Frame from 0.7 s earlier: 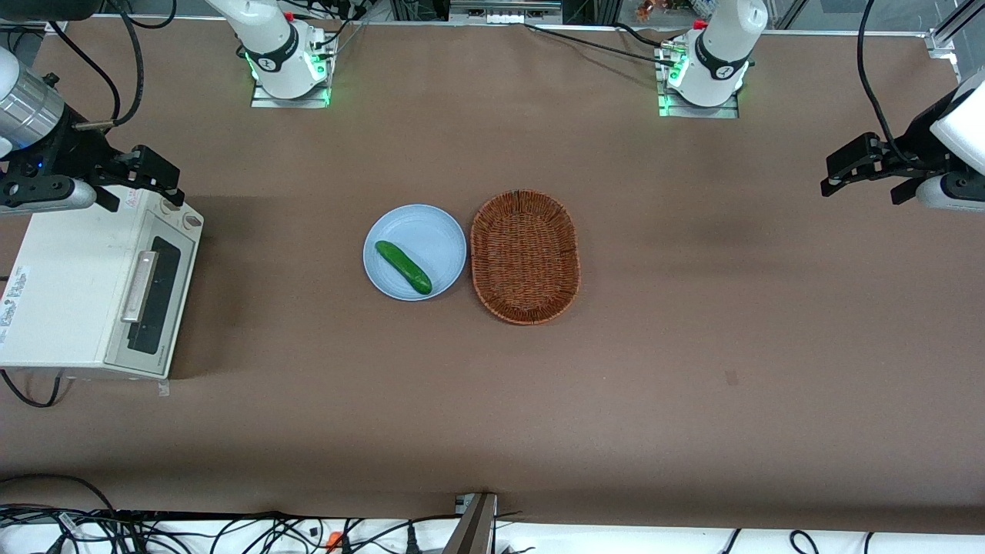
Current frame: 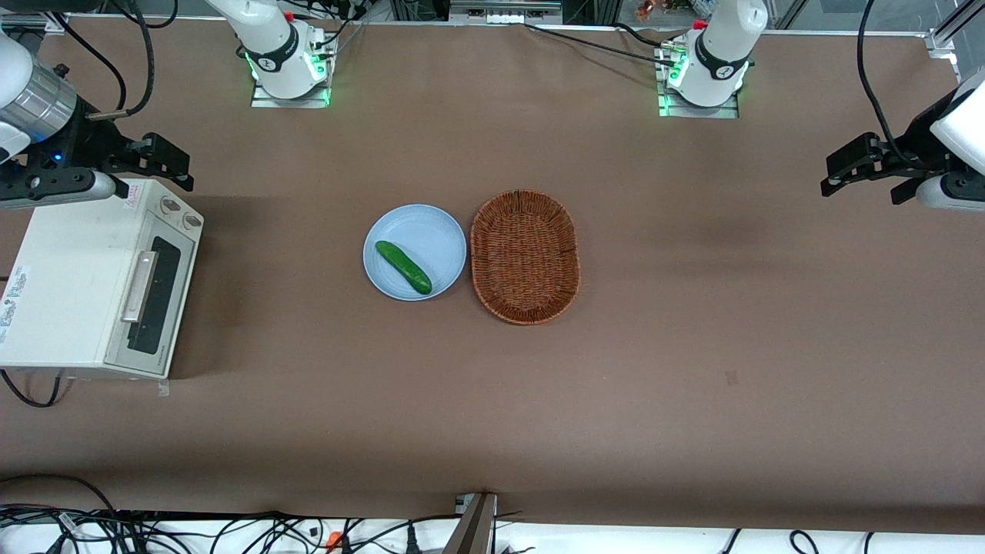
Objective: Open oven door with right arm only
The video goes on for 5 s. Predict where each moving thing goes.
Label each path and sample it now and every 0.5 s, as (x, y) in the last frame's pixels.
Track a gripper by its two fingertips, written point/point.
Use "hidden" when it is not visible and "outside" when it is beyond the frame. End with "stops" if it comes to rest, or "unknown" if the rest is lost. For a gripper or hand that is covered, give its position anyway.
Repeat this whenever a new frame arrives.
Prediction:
oven door with glass window: (152, 305) (152, 305) (152, 305) (152, 305) (152, 305) (152, 305) (152, 305) (168, 306) (189, 307) (210, 309) (216, 309)
gripper: (129, 193)/(188, 186) (130, 189)/(189, 182) (127, 186)/(187, 179) (119, 190)/(179, 185) (149, 254)/(165, 252) (136, 288)/(137, 288) (135, 299)/(136, 299) (146, 300)/(147, 300) (238, 316)/(238, 316) (283, 329)/(294, 333) (217, 297)/(263, 308)

